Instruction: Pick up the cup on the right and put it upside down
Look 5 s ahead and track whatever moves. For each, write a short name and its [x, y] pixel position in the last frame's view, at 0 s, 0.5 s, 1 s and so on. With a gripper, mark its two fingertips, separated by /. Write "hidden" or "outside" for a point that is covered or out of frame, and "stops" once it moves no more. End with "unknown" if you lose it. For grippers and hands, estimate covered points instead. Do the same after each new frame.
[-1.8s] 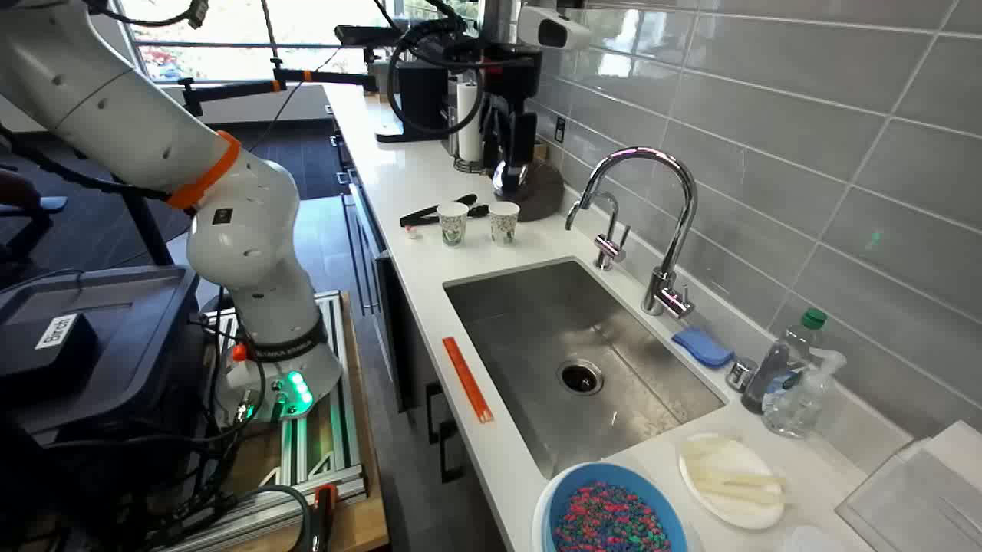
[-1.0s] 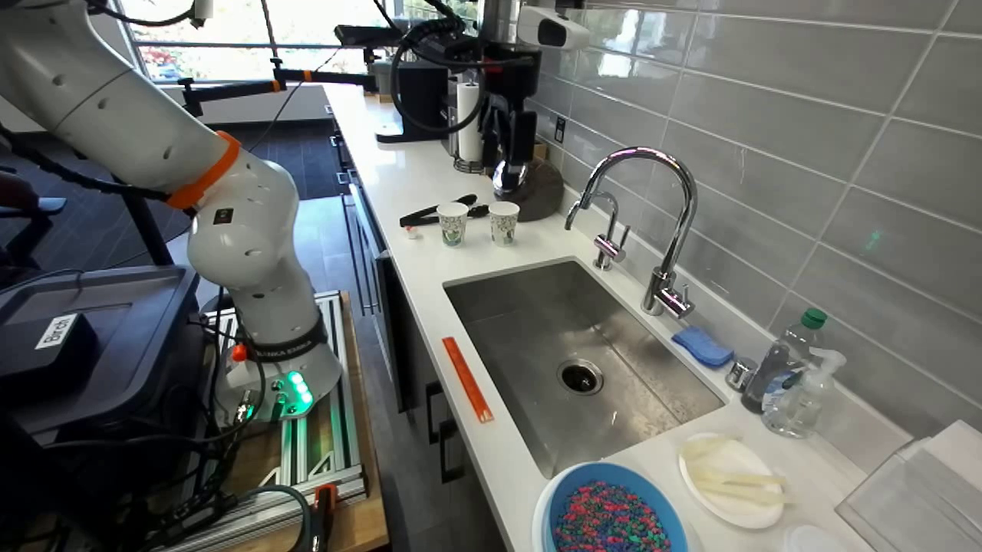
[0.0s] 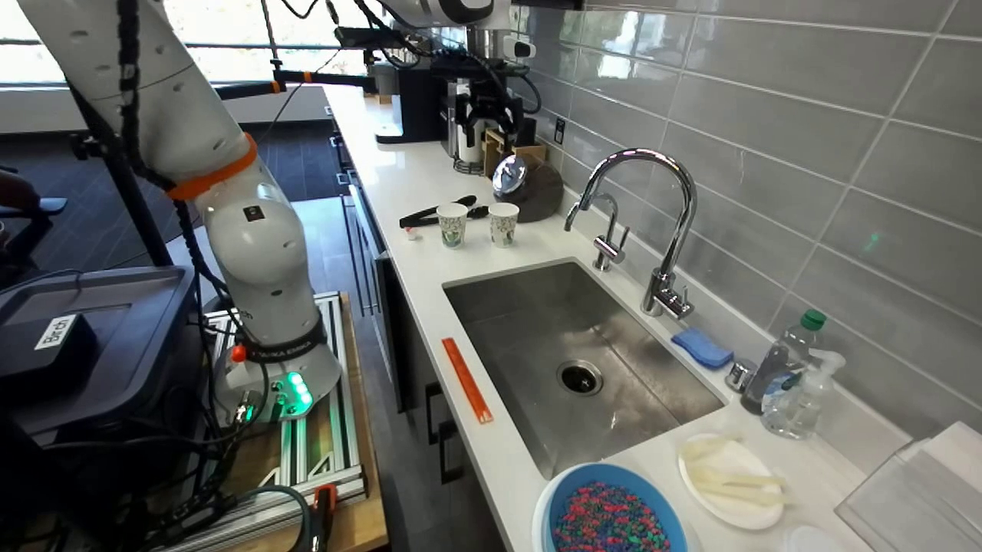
gripper: [508, 151]/[474, 147] [511, 153]/[476, 149] [489, 161]/[456, 154] [464, 179]/[434, 170] [466, 191]/[438, 182] [463, 196]/[436, 187] [470, 195]/[444, 187] [474, 208]/[448, 201] [477, 221]/[453, 214] [477, 231]/[455, 223] [470, 240]/[450, 231]

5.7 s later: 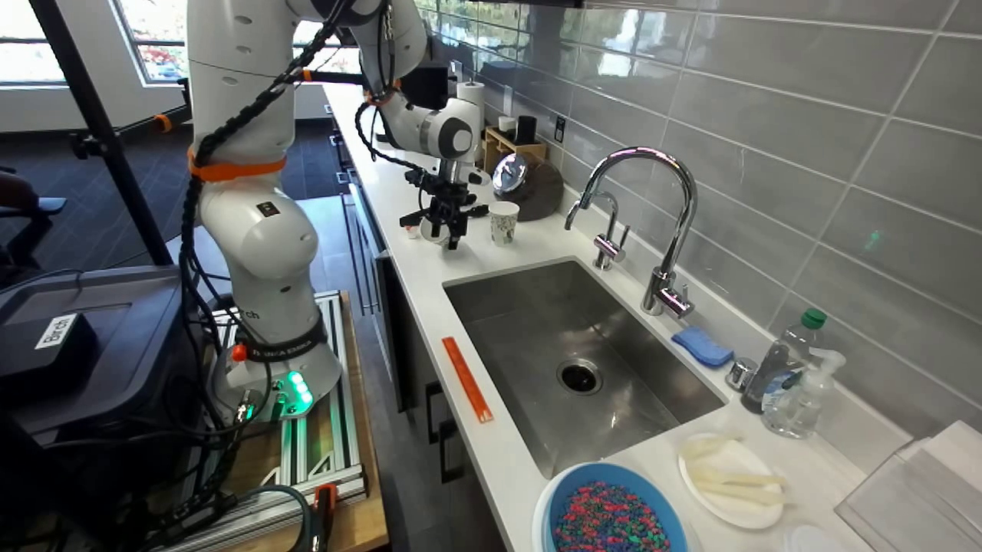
gripper: [453, 249]/[437, 238] [443, 252]/[428, 240] [439, 252]/[424, 239] [438, 251]/[423, 238] [447, 220]/[425, 211] [465, 201]/[438, 193] [471, 212]/[442, 206] [463, 220]/[434, 214] [462, 227]/[434, 220] stops

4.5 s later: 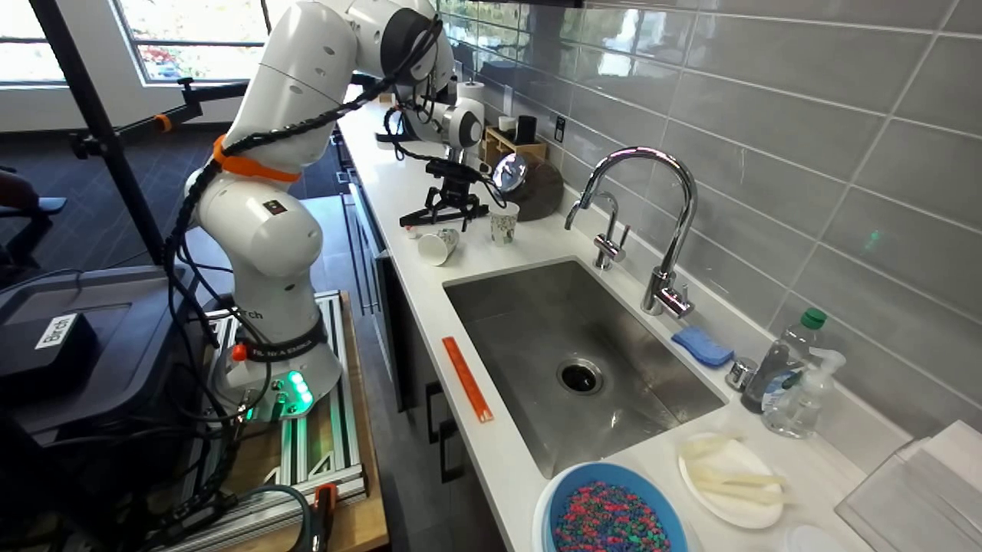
patterned paper cup: [437, 245] [437, 245] [437, 245] [437, 245] [439, 245] [442, 242] [447, 238] [450, 233] [452, 228] [453, 223] [453, 218]
gripper: [464, 232]/[436, 225] [464, 232]/[436, 225] [464, 235]/[436, 228] [465, 239]/[437, 234] [462, 244]/[437, 239] [459, 243]/[444, 240] [461, 234]/[450, 233] [465, 225]/[454, 223] [465, 217]/[455, 217] [465, 208]/[454, 207] [463, 204]/[454, 203]

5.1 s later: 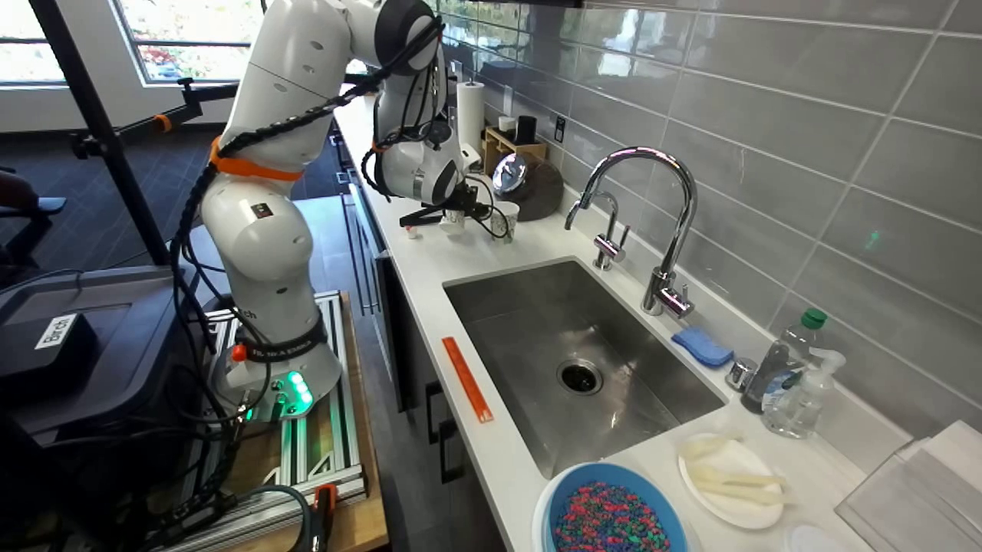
gripper: [462, 203]/[454, 202] [462, 201]/[453, 200] [459, 200]/[454, 200] [463, 200]/[451, 199] [465, 205]/[447, 203] [471, 207]/[443, 205] [469, 214]/[441, 212] [465, 211]/[437, 209] [452, 208]/[424, 202] [436, 201]/[410, 192] [431, 196]/[405, 186]

